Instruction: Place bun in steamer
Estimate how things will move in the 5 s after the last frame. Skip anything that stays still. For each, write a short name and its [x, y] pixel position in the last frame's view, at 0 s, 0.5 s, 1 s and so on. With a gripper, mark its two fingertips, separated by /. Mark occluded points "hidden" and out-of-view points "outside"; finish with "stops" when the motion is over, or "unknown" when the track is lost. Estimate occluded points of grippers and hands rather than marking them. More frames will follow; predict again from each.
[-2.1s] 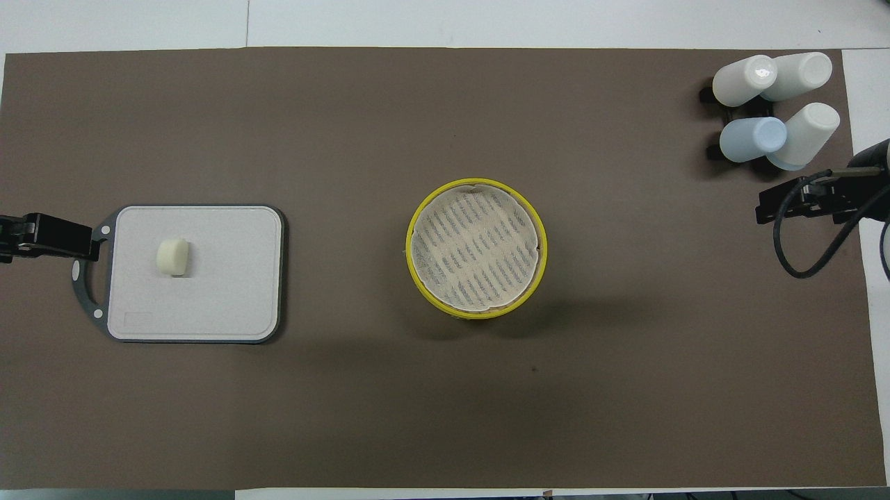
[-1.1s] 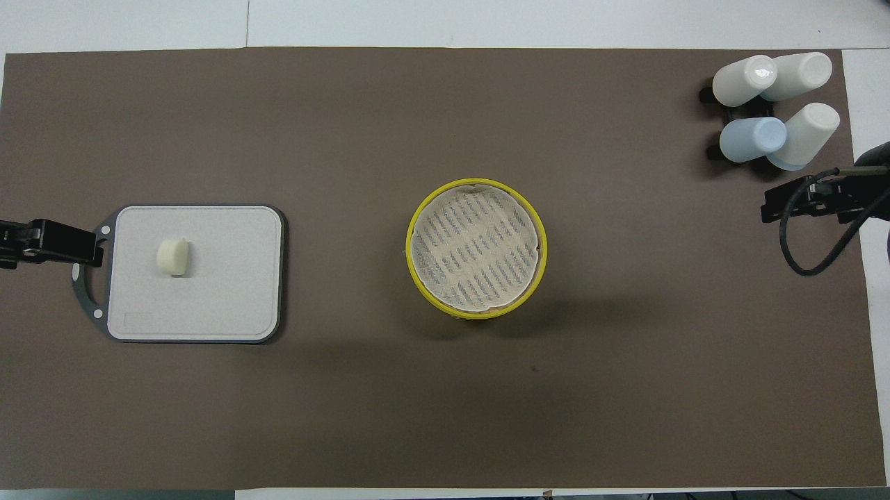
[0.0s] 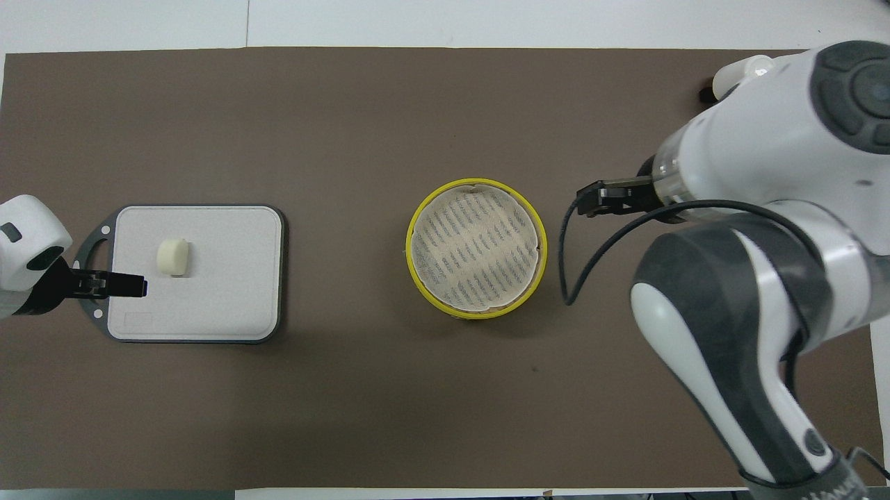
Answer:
small white bun: [172, 257] [172, 257] [172, 257] [172, 257] [172, 257] [172, 257] [172, 257] [172, 257] [173, 257] [178, 251] [200, 229]
yellow-rimmed woven steamer lid: [477, 247] [477, 247] [477, 247] [477, 247] [477, 247] [477, 247] [477, 246] [511, 210] [560, 161] hidden [676, 143]
robot's left gripper: [139, 287]/[76, 286] [159, 273]/[103, 270] [168, 263]/[115, 261] [180, 263]/[129, 260] [188, 255]/[139, 252] [199, 255]/[151, 252] [199, 254]/[151, 251] [196, 256]/[154, 253] [188, 255]/[165, 253] [183, 252]/[167, 251] [205, 225]/[187, 226]
robot's right gripper: [656, 207]/[589, 210] [526, 238]/[465, 233] [463, 227]/[406, 225] [442, 234]/[389, 233] [428, 243]/[383, 242] [427, 245]/[388, 245] [411, 243]/[406, 243] [445, 201]/[440, 201] [521, 146]/[516, 146] [583, 126]/[578, 126] [588, 140]/[582, 140]

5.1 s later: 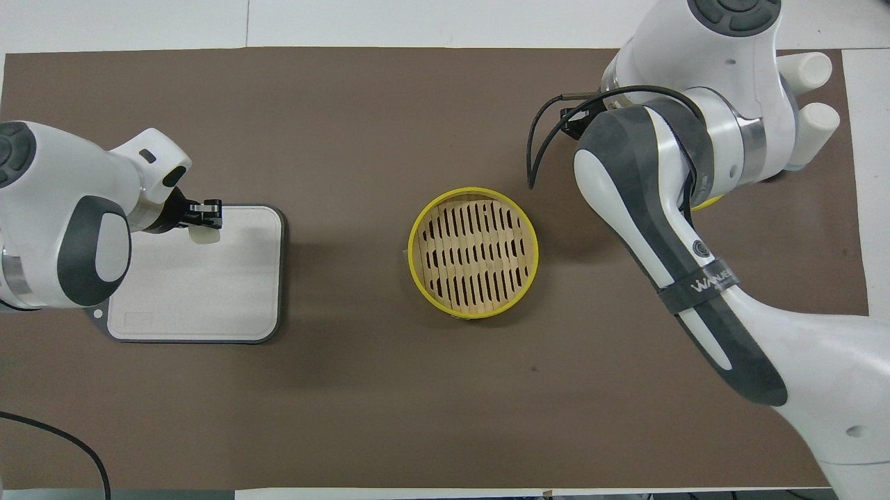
small white bun: [203, 226] [307, 227] [409, 233] hidden hidden hidden [471, 265] hidden hidden hidden hidden
yellow-rimmed woven steamer lid: [676, 143] [679, 150] [680, 157] [681, 161] [682, 162] [678, 160] [672, 158] hidden [490, 242] [485, 240] [483, 247]
robot's left gripper: [217, 221]/[199, 222] [326, 206]/[310, 211] [415, 223]/[398, 227] [476, 259]/[459, 260] [489, 260]/[456, 263] [491, 257]/[442, 263] [439, 230]/[385, 243] [345, 213]/[291, 224] [229, 216]/[174, 221] [170, 223]/[114, 227] [140, 236]/[77, 238]
robot's right gripper: [590, 141]/[585, 141] [595, 149]/[590, 149] [593, 157]/[588, 157] [596, 159]/[591, 159] [596, 161]/[591, 161] [597, 160]/[592, 160] [562, 166]/[557, 166] [452, 224]/[446, 224] [418, 246]/[413, 246] [413, 246]/[408, 246] [418, 252]/[413, 252]

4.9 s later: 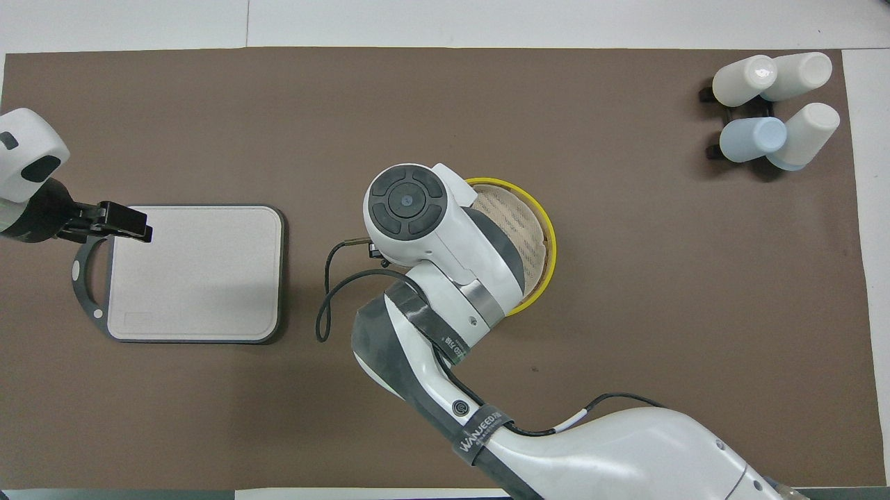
robot's left gripper: [144, 234]/[82, 235] [109, 246]/[40, 246] [80, 251]/[3, 250] [71, 252]/outside [74, 242]/outside [70, 225]/outside [84, 227]/[7, 223] stops
robot's right gripper: [418, 252]/[413, 252] [411, 253]/[407, 253] [410, 254]/[405, 255] [410, 251]/[405, 251] [420, 243]/[383, 245] [487, 198]/[428, 204] [596, 171]/[534, 186] [717, 179]/[649, 190] [777, 208]/[705, 218] [809, 218]/[734, 225] [818, 214]/[745, 218]

